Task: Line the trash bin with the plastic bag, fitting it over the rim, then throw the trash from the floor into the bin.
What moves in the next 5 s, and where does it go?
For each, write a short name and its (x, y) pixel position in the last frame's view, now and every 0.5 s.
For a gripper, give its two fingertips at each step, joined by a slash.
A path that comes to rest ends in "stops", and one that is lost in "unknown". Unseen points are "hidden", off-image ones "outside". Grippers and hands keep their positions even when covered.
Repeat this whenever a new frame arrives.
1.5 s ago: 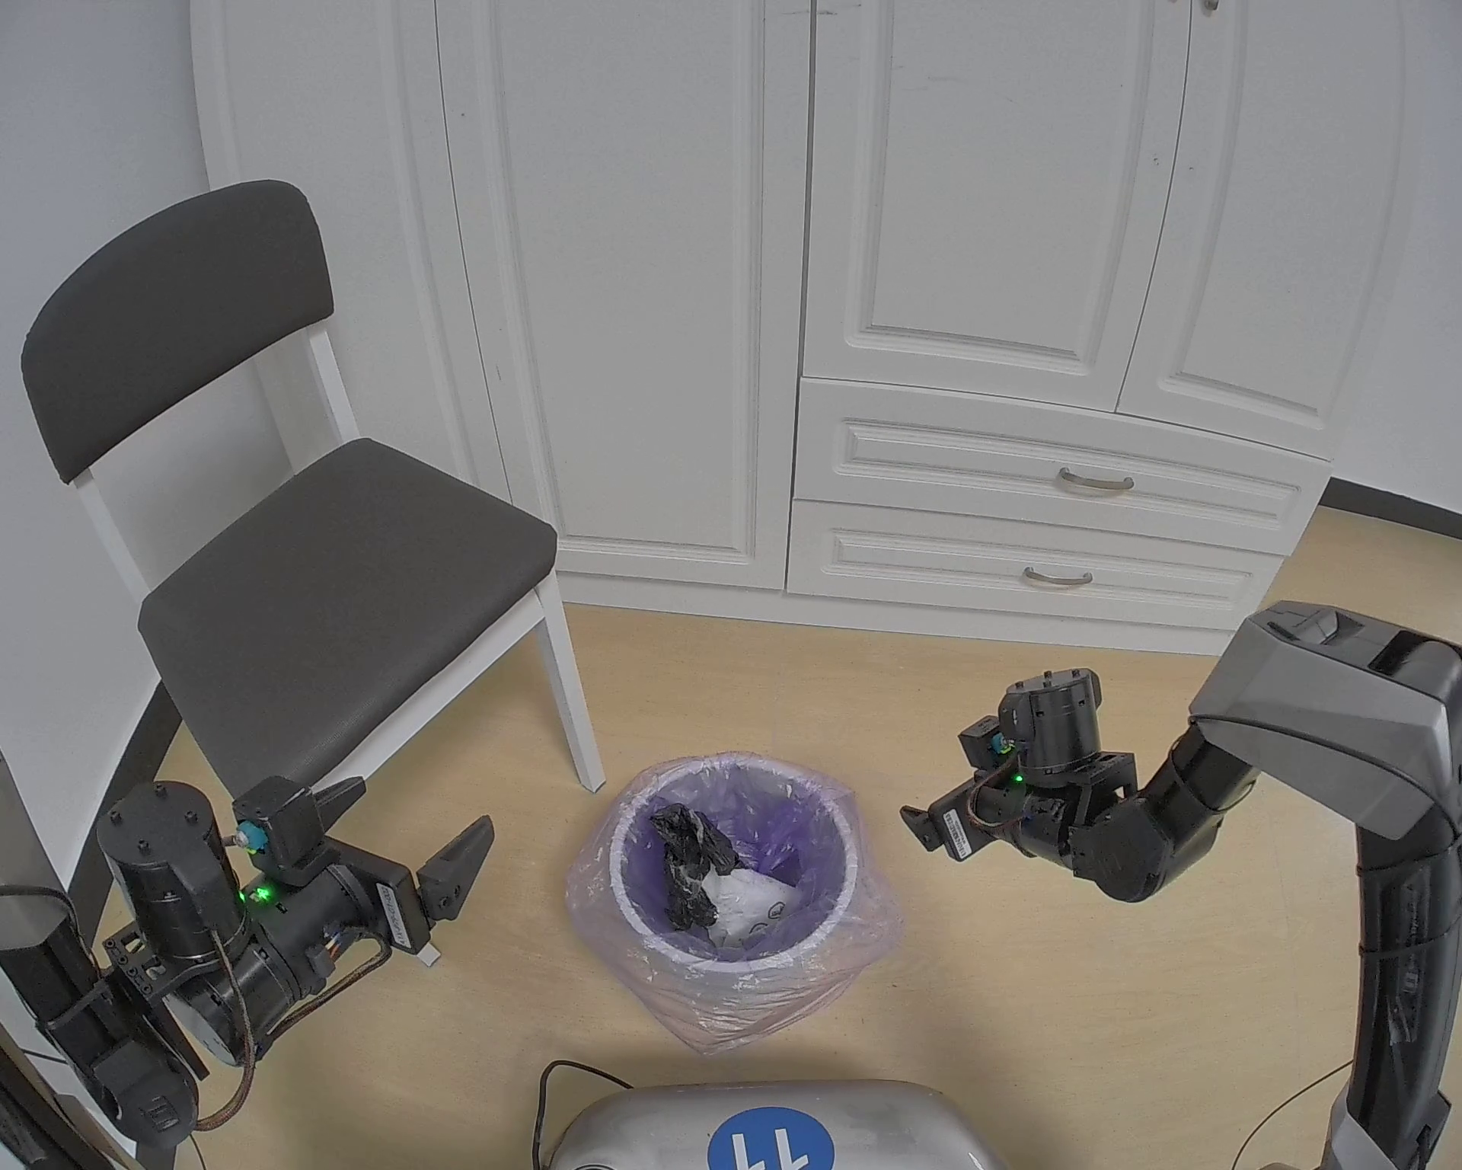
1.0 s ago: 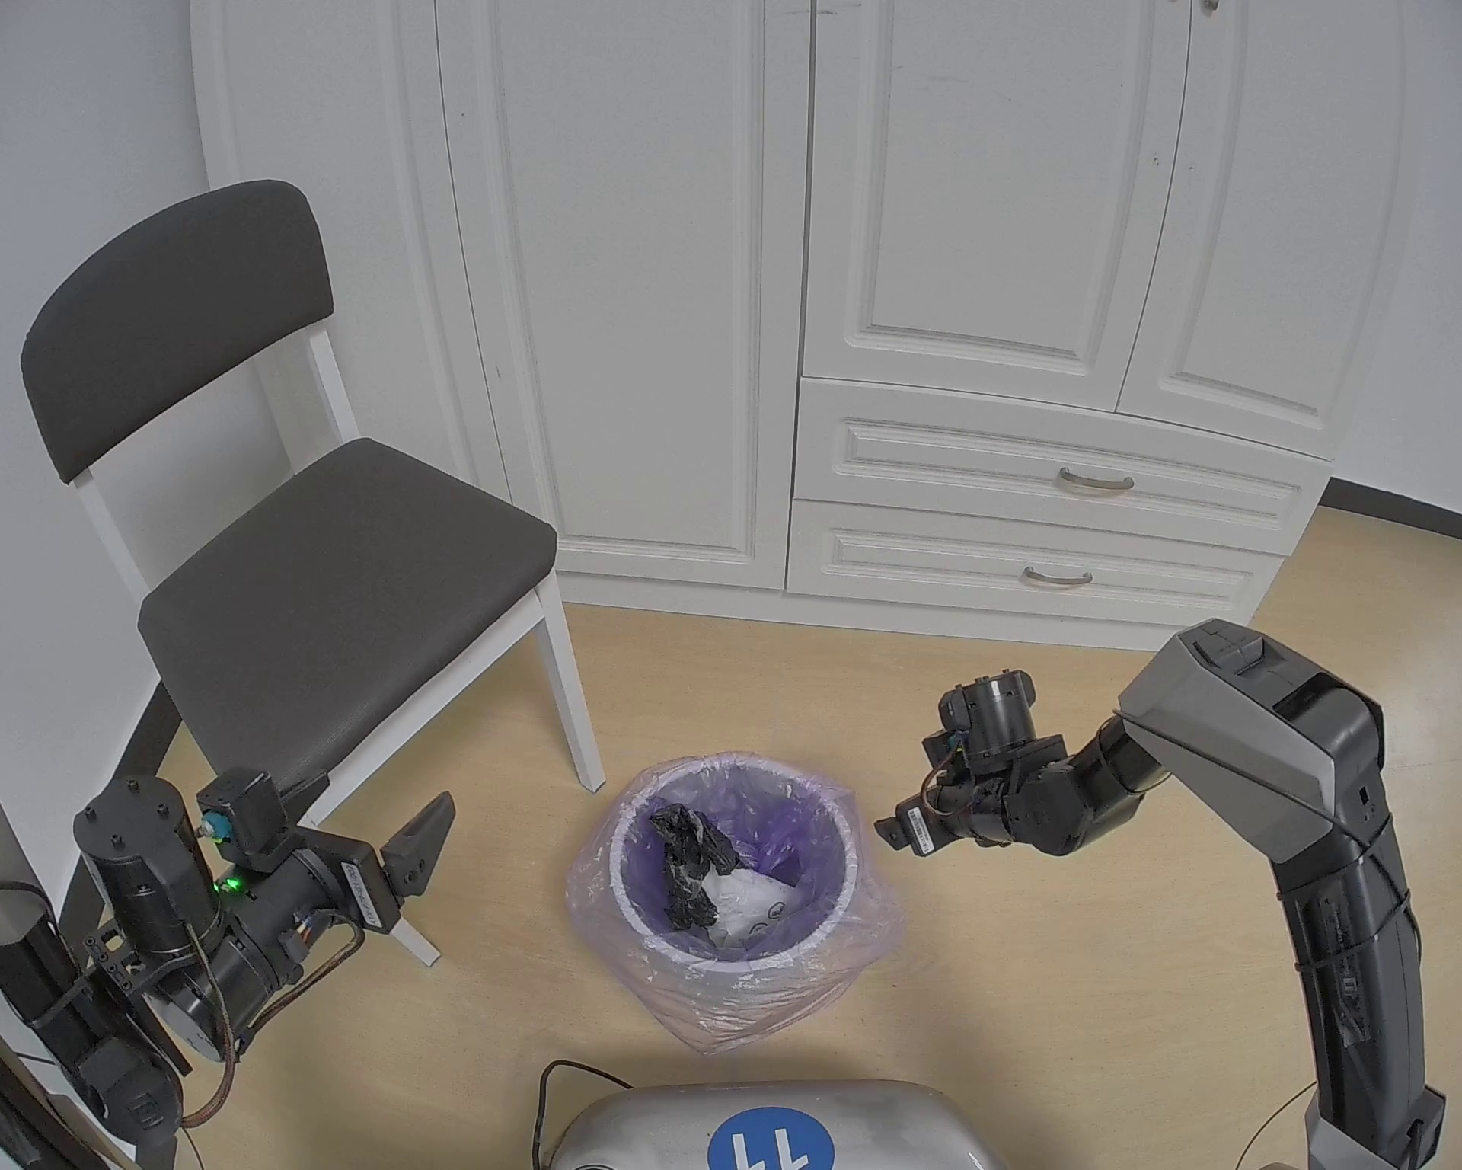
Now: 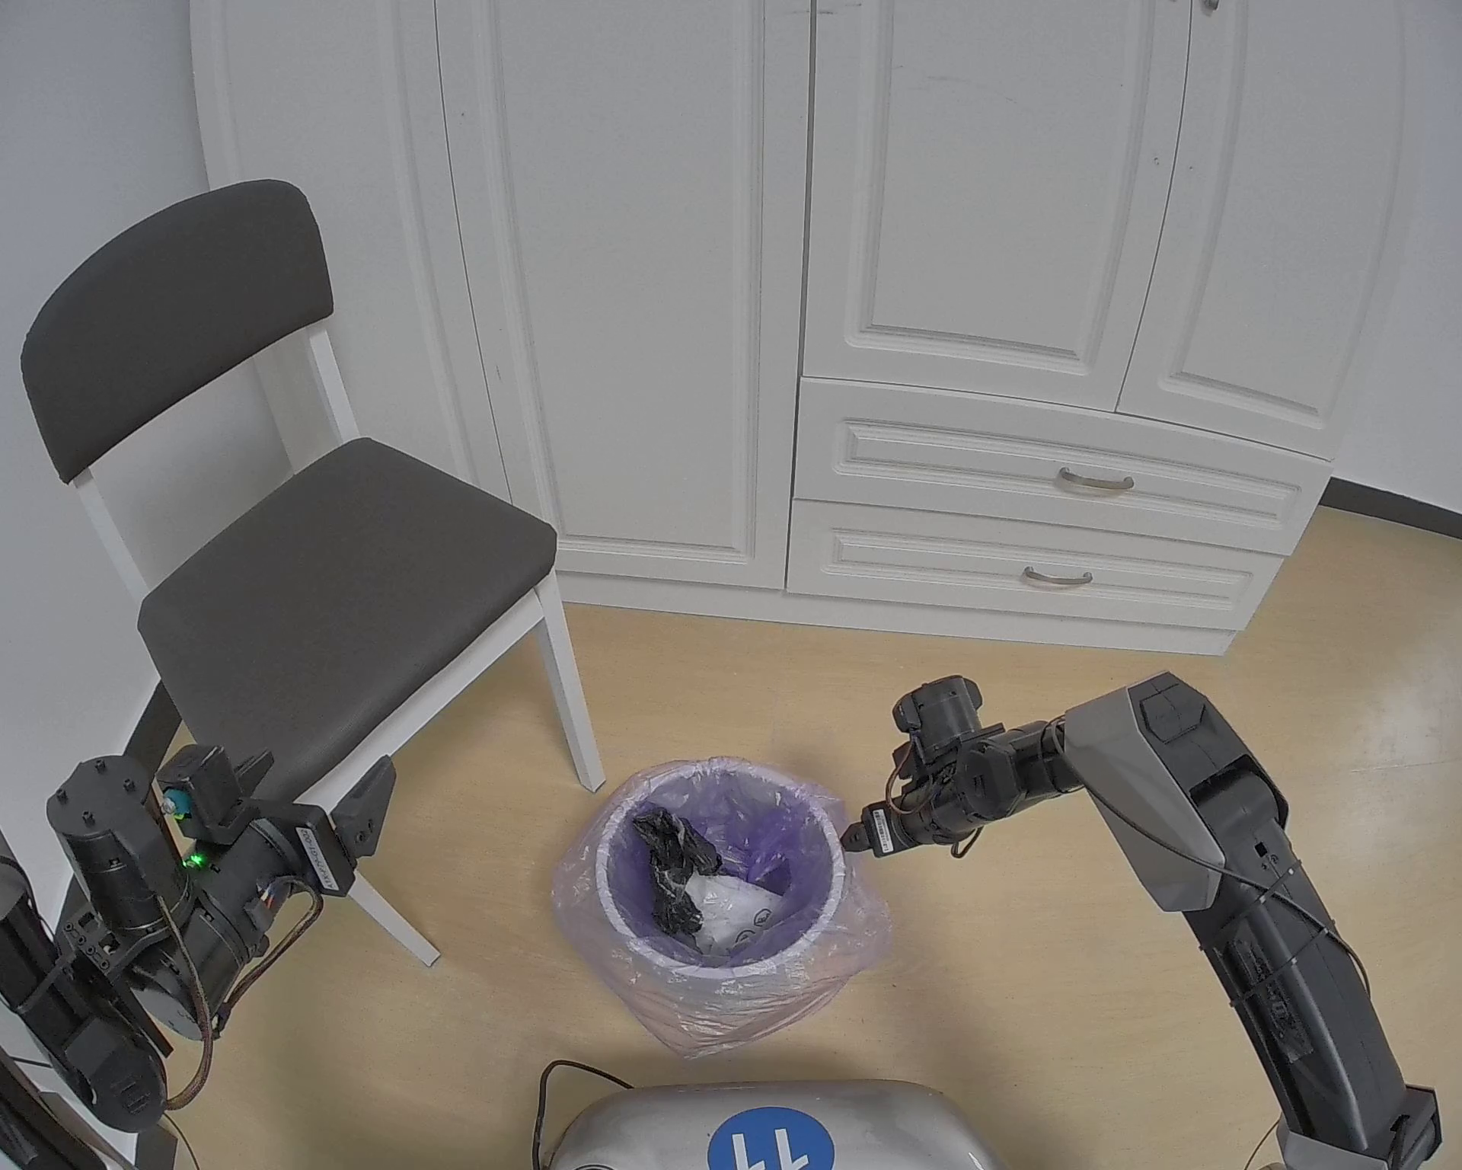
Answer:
robot's left gripper: (269, 757)/(383, 762) (274, 760)/(391, 767) (310, 773)/(433, 791) (279, 723)/(400, 731) (189, 613)/(308, 605) (139, 598)/(257, 587) (263, 731)/(374, 790) (241, 741)/(350, 814) (75, 802)/(183, 871) outside/(24, 897) outside/(68, 963)
robot's right gripper: (846, 843)/(925, 821) (873, 793)/(957, 780) (951, 739)/(1046, 720) (1164, 671)/(1265, 661) (1271, 550)/(1366, 560) (1293, 555)/(1388, 562) (1291, 697)/(1389, 674) (1381, 707)/outside outside outside outside

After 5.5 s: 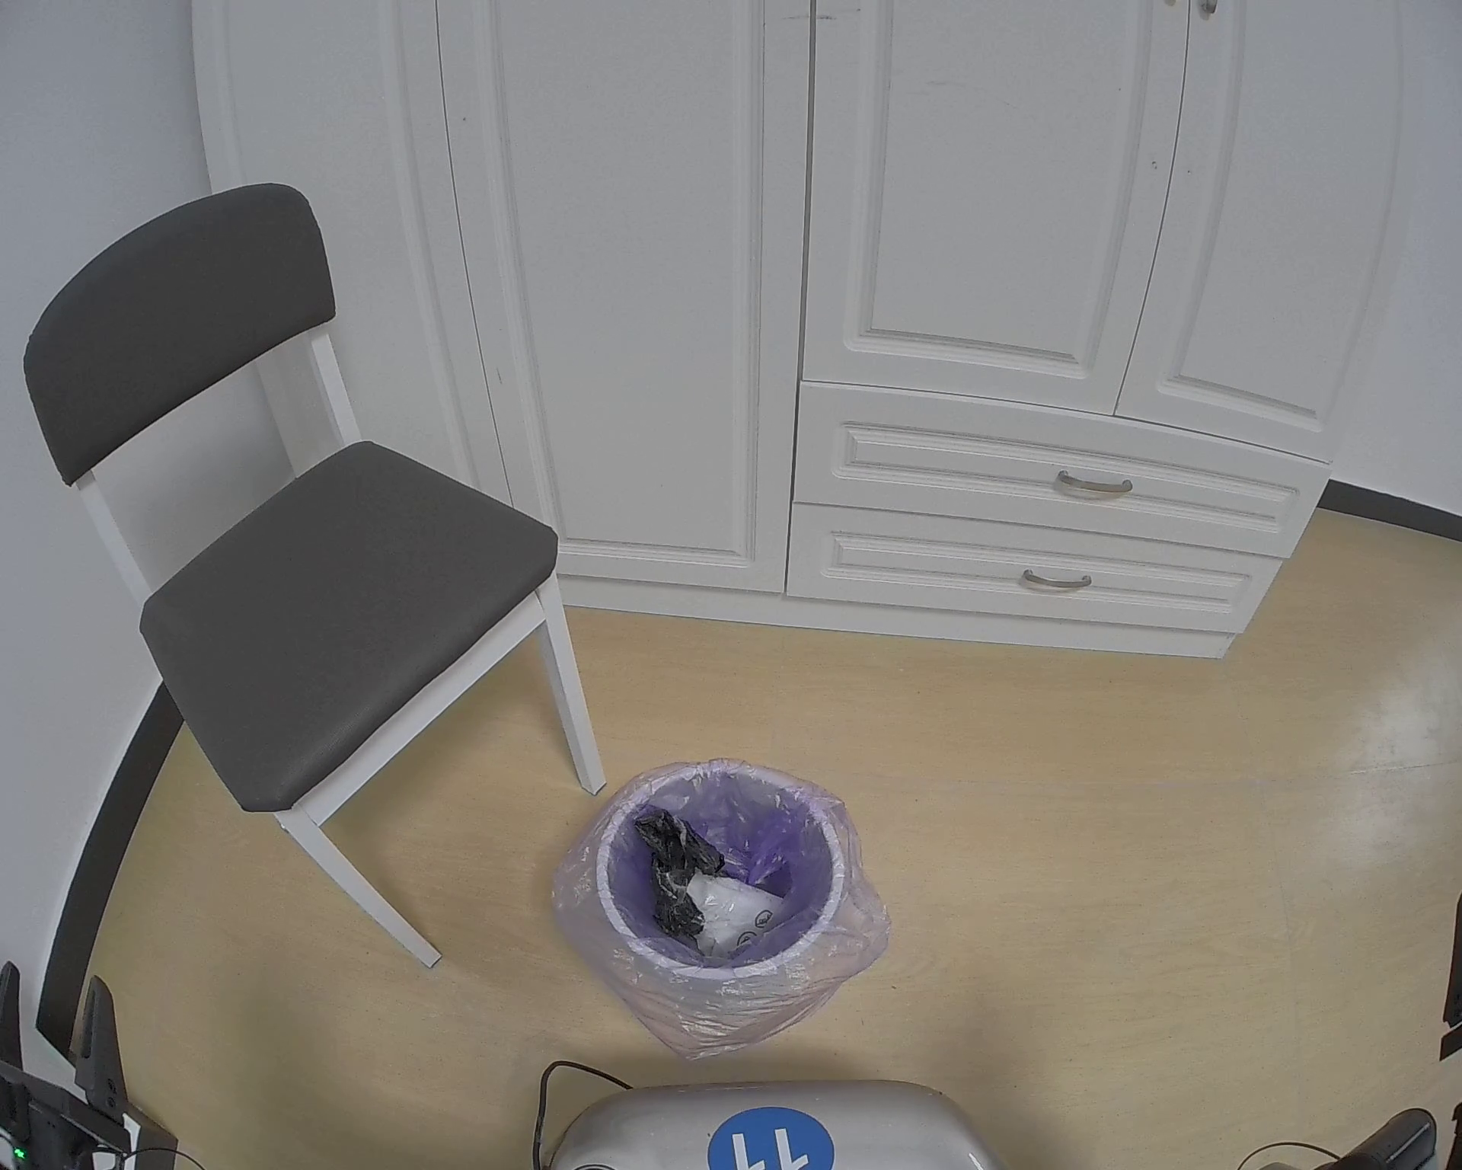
robot's left gripper: (15, 969)/(98, 981) (59, 980)/(158, 1025) stops
robot's right gripper: outside (1409, 949)/outside (1357, 1003)/(1436, 934) (1383, 973)/outside (1371, 985)/(1458, 920) (1359, 998)/(1441, 938) stops

